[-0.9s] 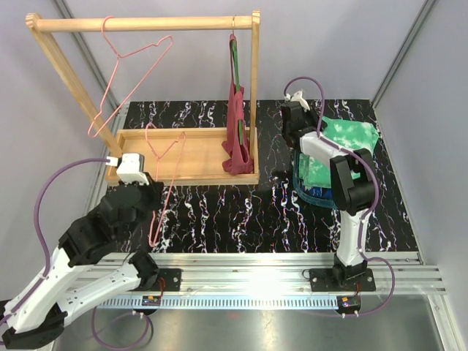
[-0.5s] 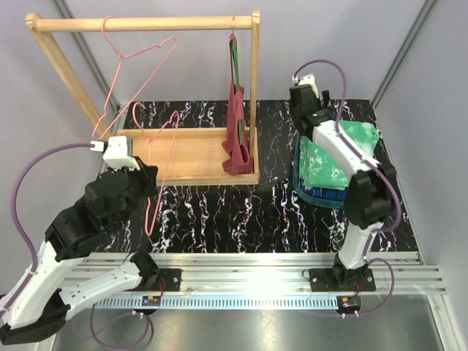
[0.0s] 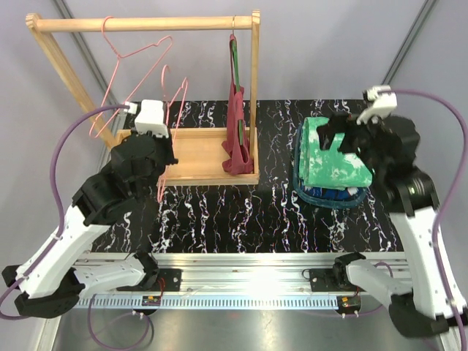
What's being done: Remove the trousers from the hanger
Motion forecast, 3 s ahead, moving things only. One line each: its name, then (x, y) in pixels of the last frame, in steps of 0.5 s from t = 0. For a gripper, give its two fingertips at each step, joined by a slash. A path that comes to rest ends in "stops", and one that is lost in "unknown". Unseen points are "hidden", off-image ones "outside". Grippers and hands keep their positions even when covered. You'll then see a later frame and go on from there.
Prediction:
pink wire hanger: (170, 128) (157, 72) (161, 73) (164, 77) stops
robot's left gripper: (169, 134)/(169, 134) (157, 74)/(157, 74) (157, 85)/(162, 85) (121, 130)/(154, 126) (98, 194)/(131, 190) (100, 201)/(132, 196) (101, 201)/(133, 196)
robot's right gripper: (319, 128)/(349, 126) (308, 161)/(333, 153) (314, 171)/(338, 162) (338, 176)/(369, 174) (358, 191)/(392, 192) (360, 198)/(394, 199) (353, 197)/(386, 197)

